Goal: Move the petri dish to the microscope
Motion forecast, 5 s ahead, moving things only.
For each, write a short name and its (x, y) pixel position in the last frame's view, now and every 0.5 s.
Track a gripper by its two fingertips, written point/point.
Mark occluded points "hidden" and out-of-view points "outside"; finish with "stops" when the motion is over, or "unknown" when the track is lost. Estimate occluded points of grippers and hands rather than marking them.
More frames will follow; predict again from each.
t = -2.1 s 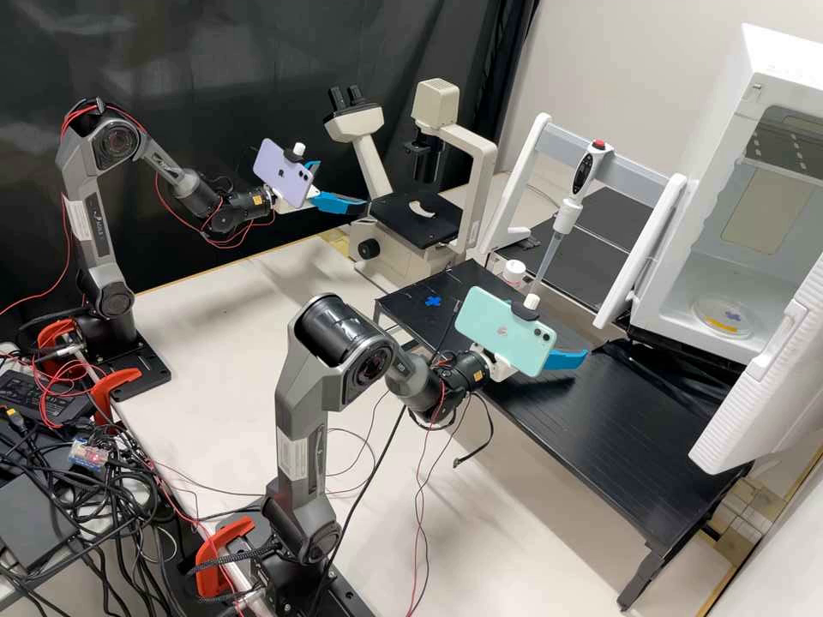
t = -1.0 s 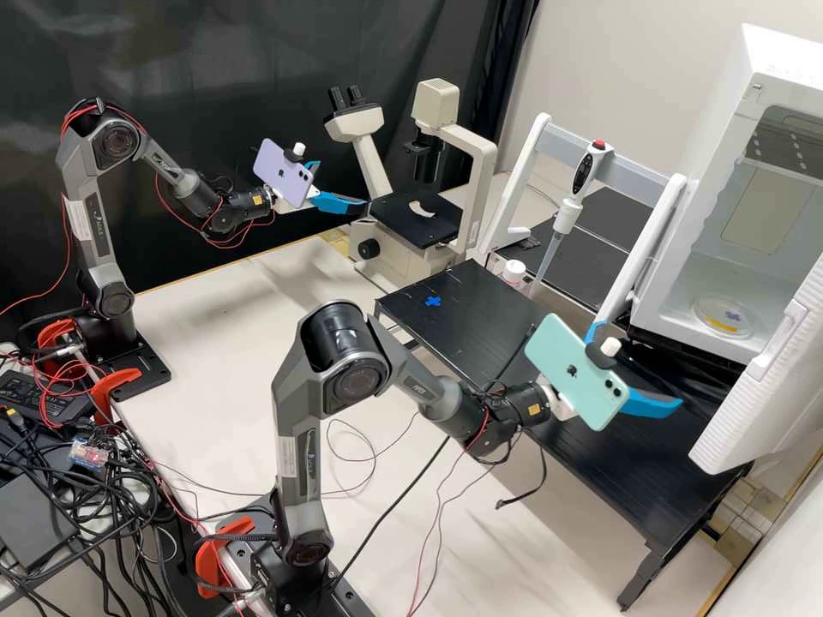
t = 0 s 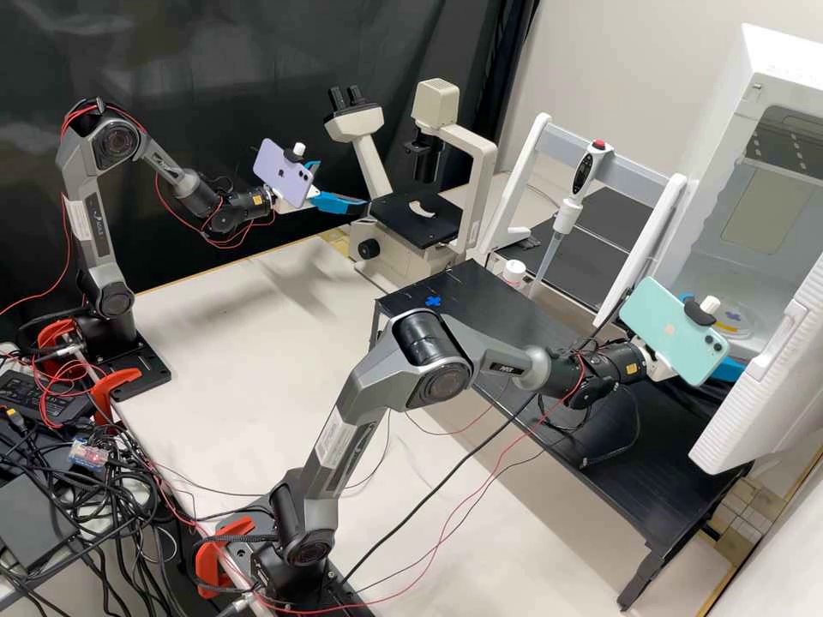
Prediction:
clear petri dish with yellow tape: (723, 318) (723, 318) (723, 318) (723, 318) hidden hidden hidden (731, 329) stops
robot's right gripper: (766, 369)/(704, 305) (768, 352)/(705, 295) (767, 352)/(702, 301) (760, 342)/(714, 309) (761, 341)/(715, 308) (761, 341)/(715, 308) (752, 340)/(706, 306) (759, 360)/(712, 321) (766, 358)/(691, 298) (754, 352)/(681, 297) (751, 360)/(679, 304)

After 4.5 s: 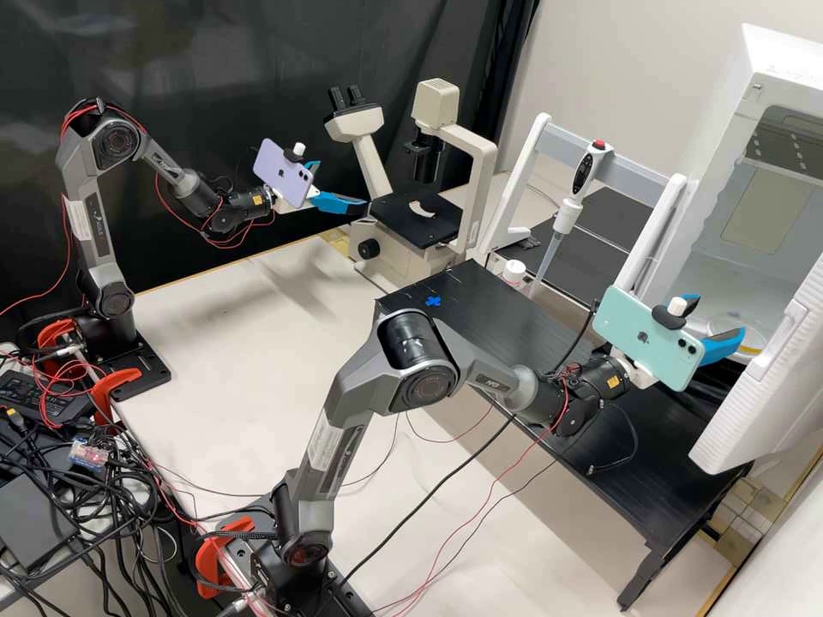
clear petri dish with yellow tape: (736, 333) (736, 333) (736, 333) (736, 333) (736, 333) (735, 333) (734, 334) (732, 335) (717, 339) (700, 344) (670, 344)
robot's right gripper: (754, 352)/(681, 297) (751, 360)/(679, 304) (750, 356)/(678, 302) (769, 369)/(701, 315) (763, 359)/(720, 318) (762, 356)/(719, 316) (762, 356)/(719, 316) (756, 361)/(713, 320) (748, 359)/(704, 319) (725, 368)/(682, 325) (692, 378)/(648, 330)

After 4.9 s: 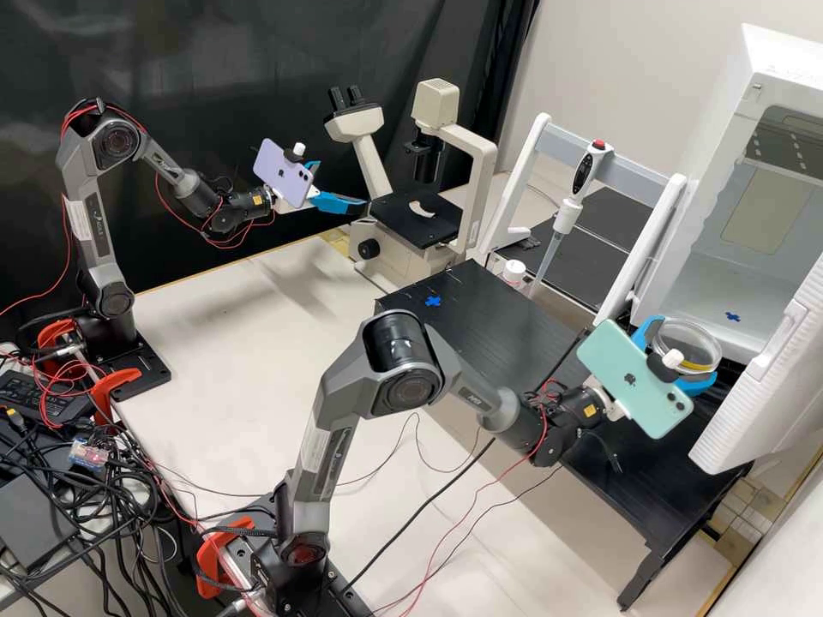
clear petri dish with yellow tape: (685, 348) (610, 325) (535, 302) (463, 269) (425, 248) (410, 236) hidden hidden hidden hidden hidden
robot's right gripper: (705, 378)/(662, 330) (630, 367)/(586, 325) (552, 330)/(504, 303) (487, 275)/(436, 261) (446, 254)/(397, 247) (440, 236)/(392, 230) (449, 230)/(404, 220) (443, 227)/(400, 214) (435, 217)/(391, 208) (440, 211)/(397, 202) (446, 215)/(384, 204)

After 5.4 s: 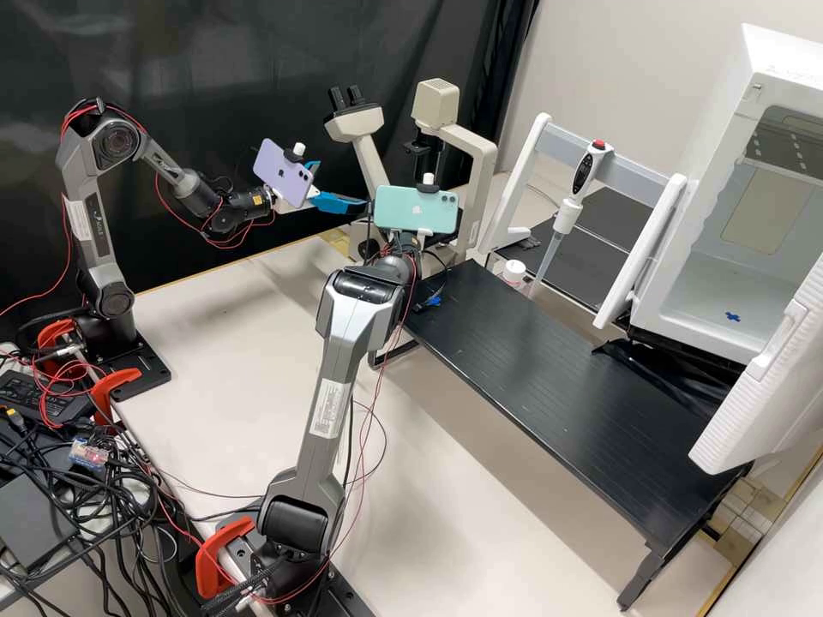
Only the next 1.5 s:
robot's right gripper: (446, 223)/(384, 211) (441, 231)/(376, 219) (440, 232)/(367, 227) (518, 308)/(448, 281)

